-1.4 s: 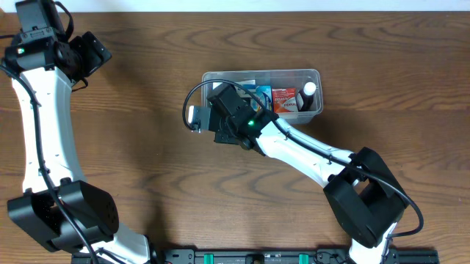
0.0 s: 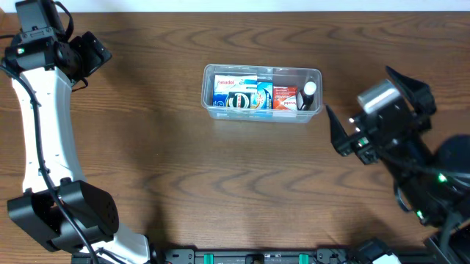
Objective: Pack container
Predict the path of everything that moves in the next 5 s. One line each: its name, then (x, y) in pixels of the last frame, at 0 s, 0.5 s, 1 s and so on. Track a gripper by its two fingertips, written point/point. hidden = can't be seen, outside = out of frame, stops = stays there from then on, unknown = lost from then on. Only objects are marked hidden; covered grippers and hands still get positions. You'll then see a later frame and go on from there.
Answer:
robot's left gripper: (69, 79)/(100, 54) (69, 79)/(100, 54) (69, 79)/(100, 54) (69, 79)/(100, 54) (69, 79)/(100, 54) (69, 79)/(100, 54) (69, 79)/(100, 54) (69, 79)/(100, 54) (69, 79)/(100, 54) (73, 78)/(104, 53) (82, 82)/(114, 59)
robot's right gripper: (328, 105)/(382, 71) (334, 139)/(384, 107) (326, 153)/(373, 135) (328, 147)/(373, 135) (325, 151)/(365, 140) (323, 154)/(363, 143) stops

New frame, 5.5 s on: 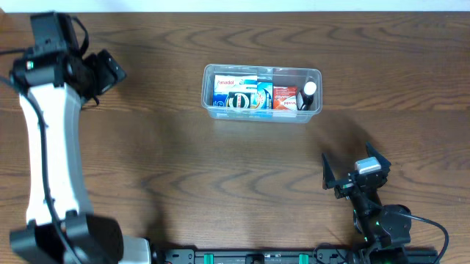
robot's left gripper: (83, 99)/(115, 74) (103, 152)/(133, 129) (107, 148)/(136, 130) (115, 149)/(150, 138) (121, 154)/(155, 146) (123, 150)/(161, 147) stops

